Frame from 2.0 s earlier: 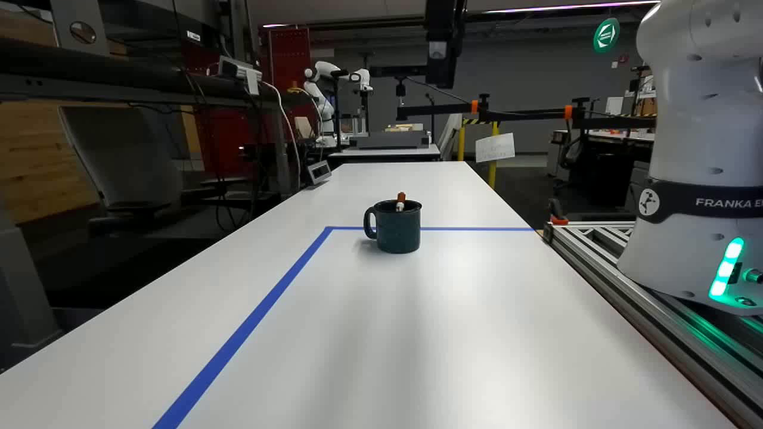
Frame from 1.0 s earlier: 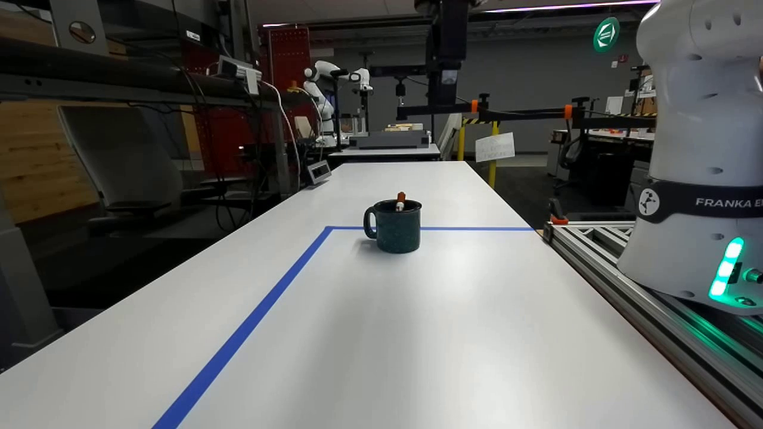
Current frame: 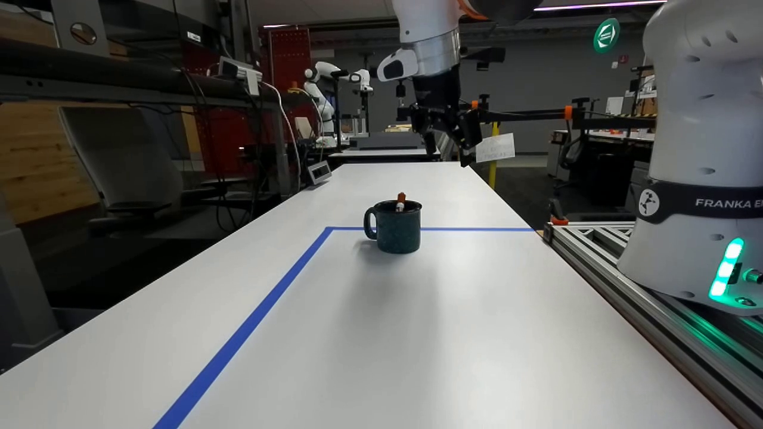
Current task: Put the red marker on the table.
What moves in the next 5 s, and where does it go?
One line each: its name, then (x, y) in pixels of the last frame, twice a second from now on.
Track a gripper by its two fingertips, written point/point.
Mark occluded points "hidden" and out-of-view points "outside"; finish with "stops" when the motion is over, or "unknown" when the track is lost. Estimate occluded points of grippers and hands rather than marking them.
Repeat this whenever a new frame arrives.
gripper: (432, 152)/(464, 163) (418, 146)/(452, 159) (401, 148)/(437, 162) (395, 160)/(430, 173) (379, 168)/(414, 181) (380, 191)/(407, 199) (378, 197)/(400, 203) (388, 202)/(407, 205) (391, 202)/(410, 204) (393, 209)/(403, 211) (392, 195)/(400, 197)

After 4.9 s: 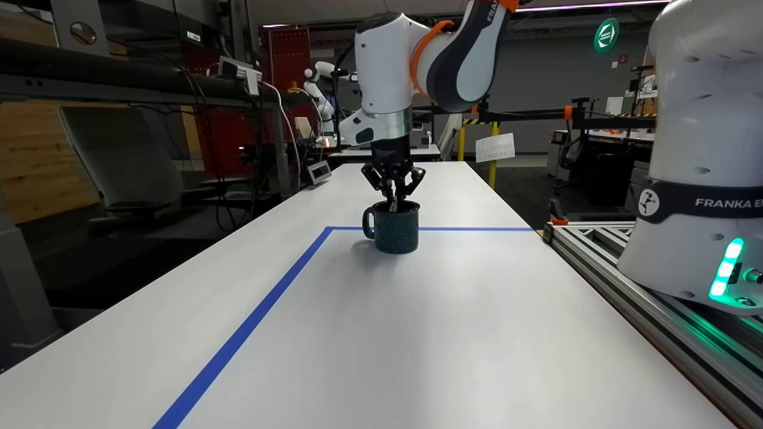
red marker: (392, 212) (388, 180) (356, 161) (356, 174) (355, 187) (357, 192) (360, 193) (362, 193) (351, 189) (329, 177) (324, 177)
gripper: (391, 204)/(399, 205) (388, 167)/(396, 169) (357, 150)/(365, 154) (355, 179)/(363, 183) (356, 189)/(364, 193) (352, 187)/(360, 191) (365, 195)/(373, 198) (361, 187)/(368, 190) (350, 183)/(357, 186) (331, 173)/(338, 176) (328, 165)/(334, 168)

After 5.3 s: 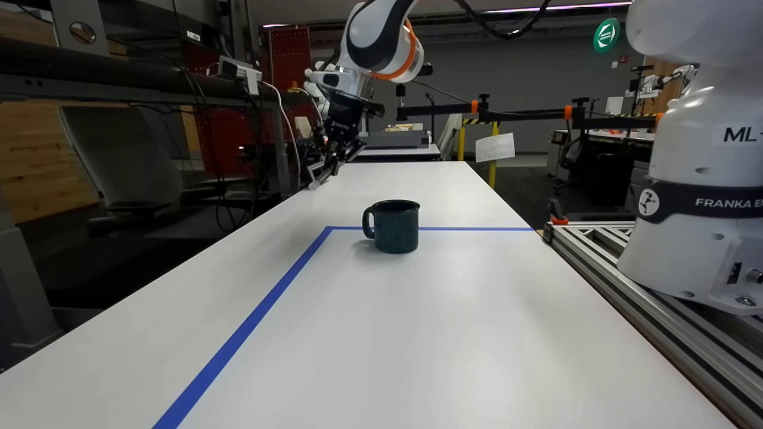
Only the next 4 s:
red marker: (322, 178) (327, 195) (328, 211) (325, 226) (322, 235) (312, 237) (290, 235) (269, 233) (248, 230)
gripper: (328, 173)/(334, 175) (331, 189)/(338, 191) (332, 205)/(339, 207) (327, 219)/(334, 221) (326, 227)/(333, 228) (313, 215)/(334, 219) (304, 155)/(334, 161) (298, 123)/(320, 133) (298, 119)/(317, 131)

